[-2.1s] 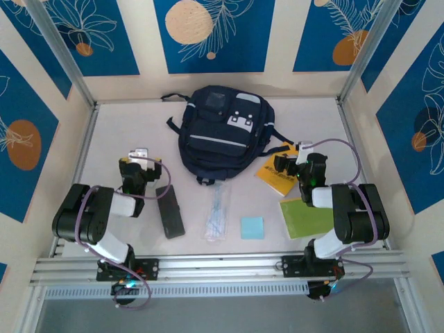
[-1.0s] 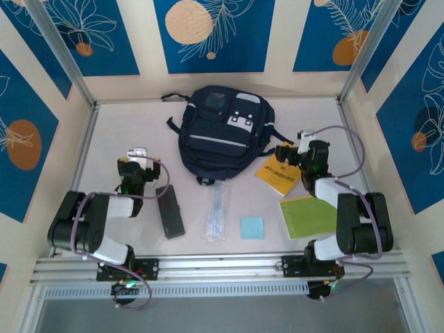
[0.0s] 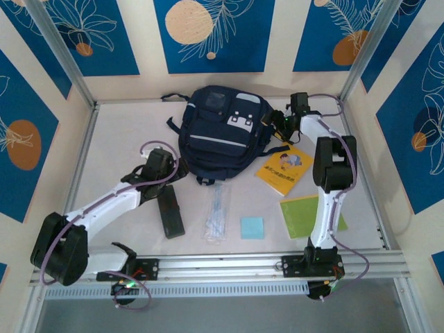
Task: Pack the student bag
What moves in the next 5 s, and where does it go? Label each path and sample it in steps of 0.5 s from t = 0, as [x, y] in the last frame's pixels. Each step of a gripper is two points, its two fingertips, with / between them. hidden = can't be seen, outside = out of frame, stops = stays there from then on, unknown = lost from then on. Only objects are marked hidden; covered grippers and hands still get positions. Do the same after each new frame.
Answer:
navy blue backpack: [224, 133] [227, 132] [240, 131] [234, 125] [227, 122] [226, 121] [226, 121] [228, 121] [233, 124] [238, 127] [241, 130]
robot's left gripper: [160, 175]/[182, 165] [179, 174]/[200, 164] [191, 147]/[211, 139] [178, 137]/[200, 136] [200, 157]/[218, 158] [221, 157]/[235, 159] [230, 145]/[231, 145] [215, 152]/[215, 152] [202, 160]/[202, 160] [236, 154]/[236, 154] [240, 164]/[240, 164]
robot's right gripper: [264, 123]/[275, 133] [265, 132]/[266, 132] [268, 145]/[268, 146] [256, 147]/[257, 147] [245, 142]/[246, 142] [243, 142]/[243, 142] [242, 142]/[242, 143] [252, 140]/[252, 140] [260, 132]/[260, 133] [262, 135]/[273, 156] [246, 153]/[248, 159]

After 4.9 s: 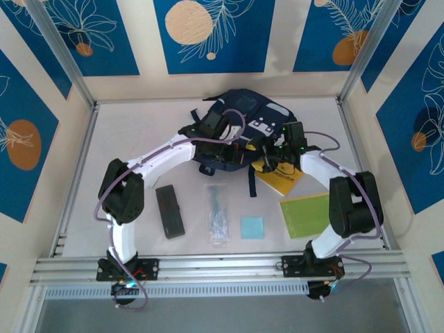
navy blue backpack: [242, 129] [235, 132] [229, 134] [224, 135] [221, 134] [218, 134] [216, 133] [211, 133] [207, 133] [203, 133] [203, 133]
robot's left gripper: [242, 161]/[242, 161] [211, 161]/[211, 161] [200, 164]/[201, 164] [228, 167]/[228, 167] [232, 161]/[233, 161] [216, 167]/[216, 167] [172, 148]/[172, 148] [156, 146]/[170, 145] [173, 146]/[190, 142] [237, 159]/[252, 157] [255, 169]/[267, 169]
robot's right gripper: [247, 147]/[253, 163] [255, 158]/[255, 159] [258, 151]/[259, 151] [264, 123]/[277, 135] [251, 157]/[261, 177] [241, 163]/[241, 164] [240, 165]/[241, 166] [215, 157]/[218, 161] [259, 152]/[273, 162] [290, 170]/[303, 182] [286, 169]/[298, 180]

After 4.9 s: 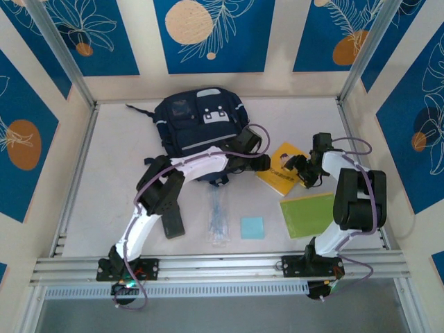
yellow book: [284, 169] [283, 165] [276, 155] [265, 143] [237, 153] [227, 160] [229, 161] [230, 148] [221, 121] [219, 125] [238, 127]
robot's left gripper: [256, 166]/[268, 166] [252, 174]/[263, 175] [251, 174]/[263, 175] [223, 134]/[238, 129] [198, 147]/[212, 141] [198, 154]/[211, 148] [215, 161]/[221, 158] [220, 145]/[220, 144] [212, 123]/[213, 122] [211, 129]/[212, 127] [208, 140]/[214, 129]
robot's right gripper: [287, 169]/[299, 181] [285, 165]/[294, 174] [290, 167]/[290, 167] [281, 143]/[282, 143] [241, 144]/[241, 145] [244, 163]/[245, 163] [245, 166]/[245, 166] [248, 155]/[264, 169] [233, 150]/[243, 170] [224, 140]/[226, 151] [241, 139]/[241, 141]

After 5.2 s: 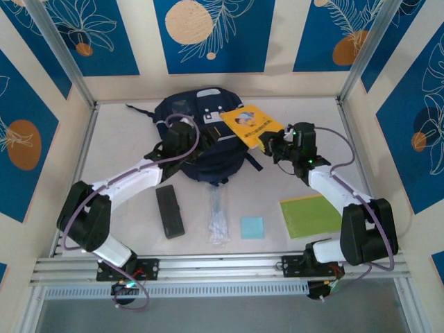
yellow book: [252, 126] [263, 130] [275, 134] [287, 138] [288, 139] [248, 142] [232, 138] [215, 134] [205, 132] hidden hidden
robot's left gripper: [206, 142]/[217, 133] [215, 139]/[226, 141] [210, 149]/[222, 156] [217, 153]/[217, 153] [223, 125]/[223, 125] [229, 113]/[230, 113] [229, 112]/[229, 112] [221, 106]/[221, 106] [218, 102]/[218, 102] [213, 106]/[213, 106] [217, 139]/[225, 135]
robot's right gripper: [257, 137]/[257, 139] [282, 146]/[283, 148] [286, 148]/[287, 150] [291, 148]/[292, 150] [298, 151]/[298, 153] [251, 152]/[252, 154] [217, 133]/[218, 135] [219, 138]/[220, 139] [204, 131]/[205, 132] [217, 136]/[225, 144] [269, 153]/[283, 168]

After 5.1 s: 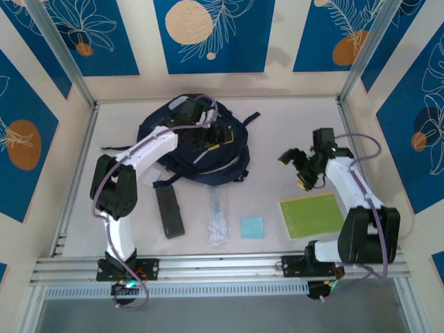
green notebook: [313, 215] [303, 206] [293, 197] [282, 188] [274, 182] [272, 180] [271, 180] [269, 178] [268, 177] [267, 173] [262, 164]
robot's left gripper: [219, 144]/[231, 139] [224, 143]/[237, 138] [228, 142]/[241, 138] [248, 157]/[257, 155] [261, 174]/[267, 174] [257, 184]/[262, 184] [257, 184]/[262, 184] [256, 185]/[261, 185] [256, 185]/[261, 185] [252, 173]/[264, 170] [239, 151]/[250, 144]
robot's right gripper: [281, 163]/[297, 181] [307, 201]/[319, 224] [276, 179]/[291, 197] [274, 161]/[290, 175] [281, 183]/[295, 197] [277, 180]/[286, 189] [279, 180]/[287, 189] [277, 184]/[283, 190] [276, 179]/[280, 182] [279, 174]/[279, 174] [274, 157]/[274, 157]

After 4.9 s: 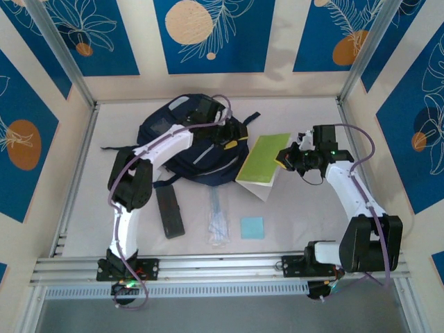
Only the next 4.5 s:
green notebook: [264, 164] [257, 161] [250, 150] [244, 134] [241, 126] [255, 127] [278, 131] [300, 155] [302, 157] [288, 155]
robot's left gripper: [238, 144]/[249, 137] [245, 152]/[254, 144] [247, 146]/[247, 146] [233, 124]/[233, 124] [224, 115]/[224, 115] [225, 121]/[225, 120] [222, 135]/[232, 128] [212, 146]/[225, 149] [216, 157]/[216, 158] [217, 132]/[217, 132]
robot's right gripper: [275, 159]/[276, 159] [268, 156]/[268, 156] [268, 164]/[270, 166] [259, 155]/[271, 174] [239, 148]/[245, 168] [245, 140]/[245, 145] [280, 142]/[280, 143] [301, 163]/[301, 164] [303, 166]/[303, 167] [298, 166]/[299, 167]

